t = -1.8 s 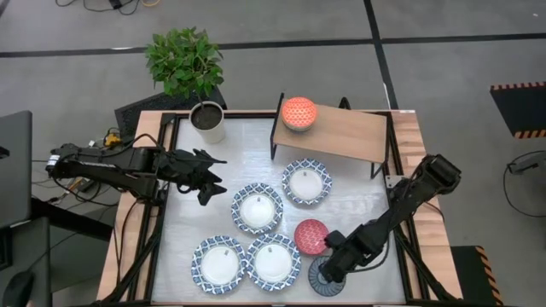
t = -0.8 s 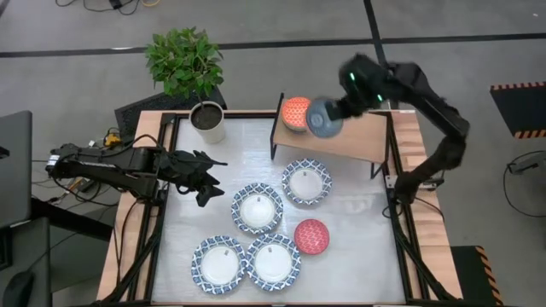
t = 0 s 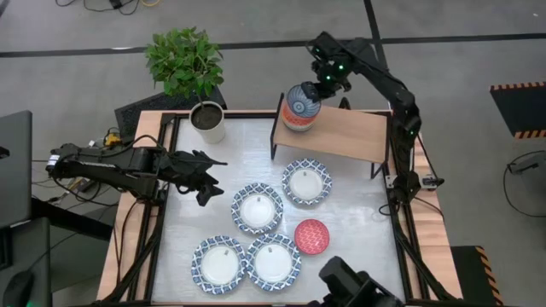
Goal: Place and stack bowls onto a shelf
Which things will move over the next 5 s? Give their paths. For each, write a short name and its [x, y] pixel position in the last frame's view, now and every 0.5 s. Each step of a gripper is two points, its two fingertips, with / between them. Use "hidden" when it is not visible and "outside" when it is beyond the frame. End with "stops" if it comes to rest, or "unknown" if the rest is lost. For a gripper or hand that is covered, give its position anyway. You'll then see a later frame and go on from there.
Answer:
robot's right gripper: [314, 102]/[315, 102] [314, 103]/[315, 103] [310, 105]/[311, 104] [310, 104]/[311, 104] [311, 104]/[312, 104] [311, 104]/[312, 103] [311, 104]/[312, 104] [311, 105]/[312, 105] [308, 111]/[309, 111] [307, 107]/[308, 107] [302, 103]/[308, 101]

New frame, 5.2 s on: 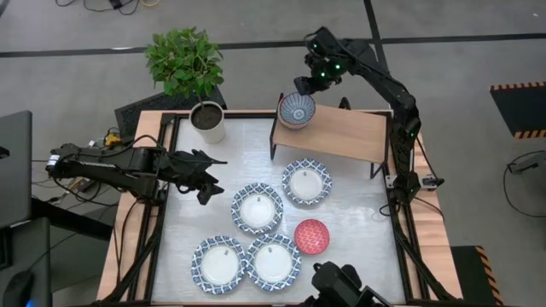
red patterned bowl: [311, 237] [311, 237] [311, 237] [311, 237] [311, 237] [311, 237] [311, 237] [311, 237] [311, 237] [311, 247] [313, 216]
robot's right gripper: [300, 94]/[306, 92] [306, 97]/[311, 94] [310, 96]/[311, 96] [305, 93]/[305, 93] [306, 96]/[308, 95] [305, 90]/[311, 87] [316, 140]/[319, 136] [332, 219]/[342, 211] [322, 234]/[334, 227] [322, 240]/[326, 238] [326, 216]/[326, 215]

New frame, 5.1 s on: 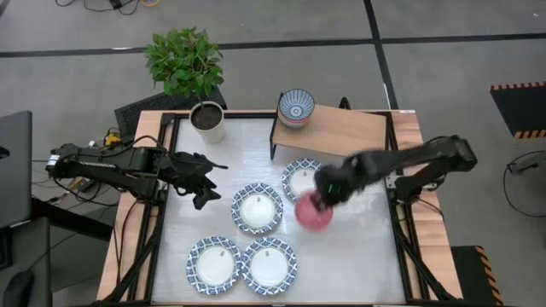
red patterned bowl: [313, 211] [313, 123] [301, 98] stops
robot's left gripper: [217, 188]/[221, 196] [217, 186]/[222, 194] [217, 185]/[222, 192] [217, 184]/[223, 191] [217, 183]/[223, 190] [217, 183]/[223, 191] [217, 183]/[223, 191] [219, 181]/[225, 188] [234, 121]/[238, 125] [260, 111]/[260, 111] [273, 106]/[273, 106]
robot's right gripper: [325, 203]/[326, 203] [331, 101]/[332, 101] [309, 99]/[310, 99] [310, 97]/[312, 97] [309, 98]/[311, 97] [306, 97]/[313, 95] [311, 87]/[317, 85] [320, 102]/[328, 97] [317, 105]/[324, 101] [331, 91]/[331, 90] [329, 90]/[329, 90]

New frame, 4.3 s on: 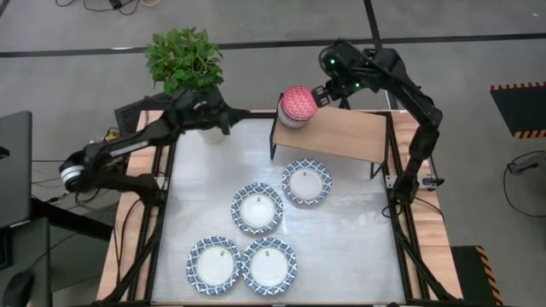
robot's left gripper: [250, 111]/[250, 112] [268, 107]/[268, 107] [272, 106]/[272, 106] [273, 106]/[273, 106] [276, 109]/[276, 109] [277, 106]/[277, 106] [277, 101]/[277, 101] stops

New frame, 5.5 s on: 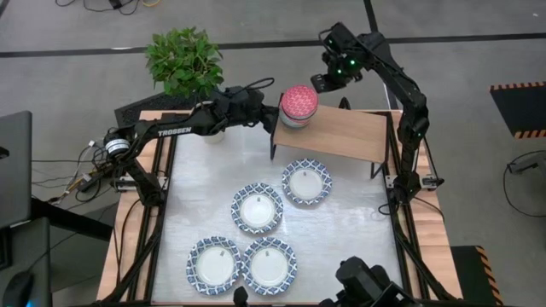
robot's right gripper: [324, 92]/[324, 92] [321, 96]/[322, 96] [323, 98]/[323, 98] [322, 102]/[322, 102] [315, 105]/[315, 105] stops

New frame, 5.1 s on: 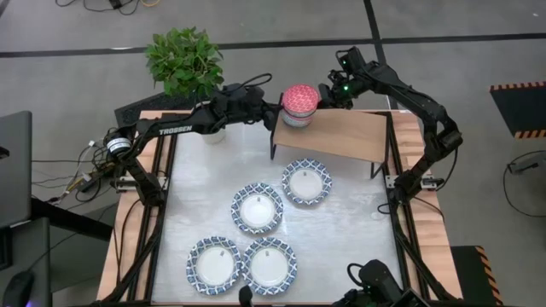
robot's left gripper: [283, 108]/[283, 108] [282, 113]/[282, 113] [283, 106]/[283, 106] [283, 111]/[283, 111] [283, 115]/[283, 115] [284, 116]/[284, 116] [287, 114]/[287, 114] [287, 114]/[287, 114] [286, 118]/[286, 118] [281, 119]/[281, 119] [235, 135]/[235, 137]
robot's right gripper: [314, 108]/[314, 108] [317, 102]/[317, 102] [319, 98]/[319, 98] [317, 102]/[317, 102] [317, 104]/[317, 104] [317, 104]/[317, 104] [317, 103]/[317, 103] [318, 103]/[318, 103] [321, 90]/[322, 90] [324, 83]/[325, 83] [325, 147]/[326, 146]

